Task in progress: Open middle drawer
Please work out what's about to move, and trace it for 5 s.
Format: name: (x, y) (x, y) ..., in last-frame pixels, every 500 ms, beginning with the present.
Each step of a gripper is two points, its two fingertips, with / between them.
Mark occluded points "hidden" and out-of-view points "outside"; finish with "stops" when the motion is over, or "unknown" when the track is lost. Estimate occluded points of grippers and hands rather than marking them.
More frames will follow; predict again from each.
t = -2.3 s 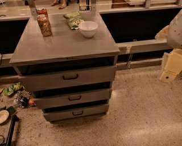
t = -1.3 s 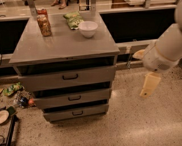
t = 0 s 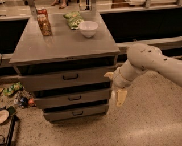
grey drawer with black handle: (73, 96) (73, 96) (73, 96) (73, 96) (73, 96) (73, 96) (73, 96) (73, 97) (73, 100) (74, 103) (74, 105)
robot gripper: (104, 76)/(119, 106) (98, 85)/(109, 113) (94, 90)/(103, 117) (93, 90)/(102, 116) (92, 88)/(100, 112) (91, 86)/(99, 109) (91, 88)/(98, 108) (92, 91)/(96, 104) (94, 96)/(96, 101) (98, 102)/(99, 106) (102, 103)/(104, 104)

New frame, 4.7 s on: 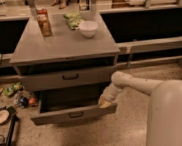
grey drawer with black handle: (74, 105) (74, 105) (74, 105) (74, 105) (74, 105) (74, 106) (74, 108) (75, 112) (75, 115) (75, 116) (75, 116)
robot gripper: (99, 104)/(100, 107) (102, 101)/(103, 103) (100, 96)/(101, 98) (95, 98)/(96, 99) (91, 102)/(92, 104) (90, 105)/(91, 107) (88, 109)/(90, 111) (89, 116)/(90, 117) (90, 121)/(91, 123) (90, 121)/(91, 123) (90, 113)/(91, 115)

